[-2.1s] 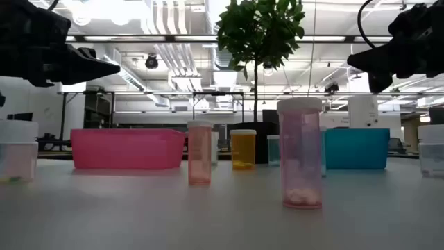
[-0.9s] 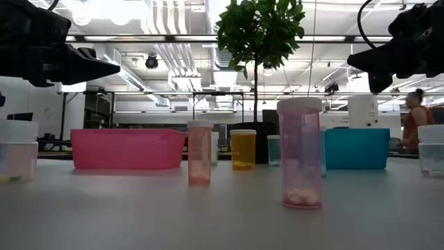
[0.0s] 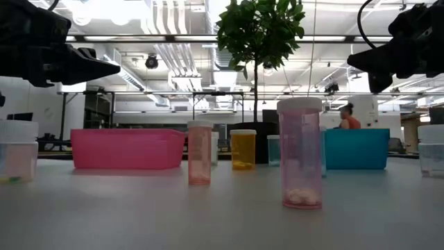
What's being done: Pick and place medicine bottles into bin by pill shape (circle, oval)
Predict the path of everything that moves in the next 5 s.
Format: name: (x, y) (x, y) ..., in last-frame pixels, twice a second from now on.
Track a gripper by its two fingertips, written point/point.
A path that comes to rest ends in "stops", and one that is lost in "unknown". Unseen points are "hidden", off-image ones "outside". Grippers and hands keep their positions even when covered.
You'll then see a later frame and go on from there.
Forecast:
robot's left gripper: (119, 79)/(119, 79) (119, 79)/(119, 79) (119, 79)/(119, 79) (119, 79)/(119, 79) (119, 79)/(119, 79) (119, 79)/(119, 79) (119, 65)/(119, 65) (115, 19)/(115, 19) (118, 2)/(118, 2) outside (170, 13)/(170, 13)
robot's right gripper: (348, 71)/(348, 71) (348, 71)/(348, 71) (348, 71)/(348, 71) (348, 71)/(348, 71) (348, 71)/(348, 71) (348, 71)/(348, 71) (348, 70)/(348, 70) (347, 58)/(347, 58) stops

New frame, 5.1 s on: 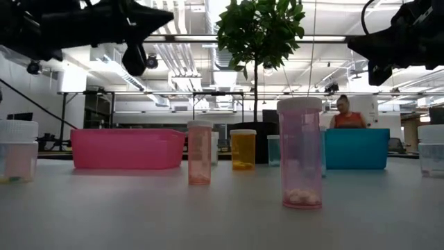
robot's left gripper: (173, 19)/(173, 19) (179, 36)/(179, 36) (186, 55)/(186, 55) (197, 24)/(197, 24) outside outside outside outside (241, 52)/(241, 52) (219, 90)/(220, 86) (204, 105)/(202, 99)
robot's right gripper: (347, 55)/(347, 55) (347, 55)/(347, 55) (347, 55)/(347, 55) (347, 55)/(347, 55) (347, 55)/(347, 55) (351, 24)/(351, 24) (363, 3)/(363, 3) stops

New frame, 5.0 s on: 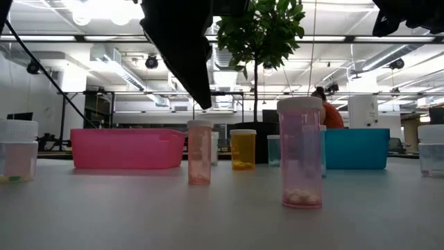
small peach-pink pill bottle: (200, 153) (200, 153) (200, 153) (201, 148) (173, 75) (142, 99) (123, 124) hidden hidden hidden hidden
robot's left gripper: (204, 105)/(202, 99) (199, 127)/(197, 127) (203, 128)/(201, 128) (202, 122)/(199, 122) (173, 62)/(171, 62) (138, 90)/(139, 91) (122, 120)/(123, 122) (119, 130)/(121, 132) (119, 132)/(121, 135) (119, 133)/(122, 135) (119, 129)/(123, 133)
robot's right gripper: (363, 4)/(363, 4) (362, 6)/(362, 6) (362, 6)/(362, 6) (362, 7)/(362, 7) (358, 11)/(358, 11) (357, 20)/(357, 20) (357, 23)/(357, 23) stops

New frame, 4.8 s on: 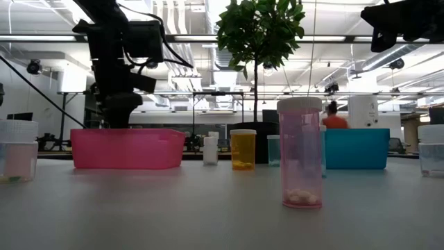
robot's left gripper: (119, 132)/(122, 136) (126, 113)/(129, 115) (175, 59)/(178, 55) (202, 18)/(203, 12) (189, 23)/(190, 17) (176, 25)/(176, 20) (165, 31)/(165, 28) (153, 26)/(153, 24) (156, 34)/(156, 32) stops
robot's right gripper: (357, 26)/(357, 26) (357, 26)/(357, 26) (354, 40)/(354, 40) (348, 52)/(348, 52) (340, 48)/(340, 48) (321, 44)/(321, 44) (295, 51)/(295, 51) (267, 55)/(267, 55) (257, 87)/(257, 87) (237, 100)/(237, 100) (230, 93)/(240, 97)

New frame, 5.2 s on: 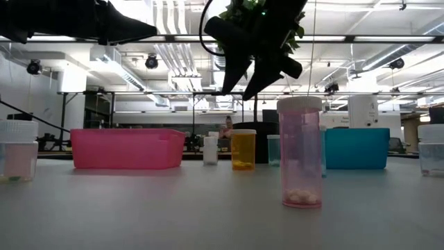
amber pill bottle: (243, 149) (243, 149) (243, 149) (243, 149) (245, 149) (244, 141) (264, 101) (292, 78) (313, 99) (324, 125) (323, 135)
robot's right gripper: (226, 93)/(243, 99) (223, 114)/(248, 118) (225, 129)/(252, 132) (227, 132)/(252, 134) (231, 150)/(252, 150) (232, 140)/(247, 141) (250, 96)/(264, 100) (283, 75)/(295, 76) (308, 98)/(320, 98) (308, 125)/(321, 126) (307, 143)/(320, 143)

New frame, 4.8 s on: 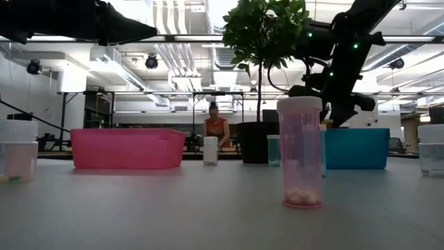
robot's left gripper: (155, 32)/(155, 31) (155, 32)/(155, 31) (155, 32)/(155, 31) (155, 32)/(155, 31) (155, 32)/(155, 31) (155, 30)/(154, 25) outside outside (149, 22)/outside outside outside
robot's right gripper: (309, 133)/(322, 133) (308, 148)/(320, 147) (306, 146)/(319, 145) (304, 144)/(319, 144) (300, 116)/(320, 121) (309, 63)/(316, 73) (309, 20)/(304, 30) outside/(320, 1) outside/(327, 8) outside outside

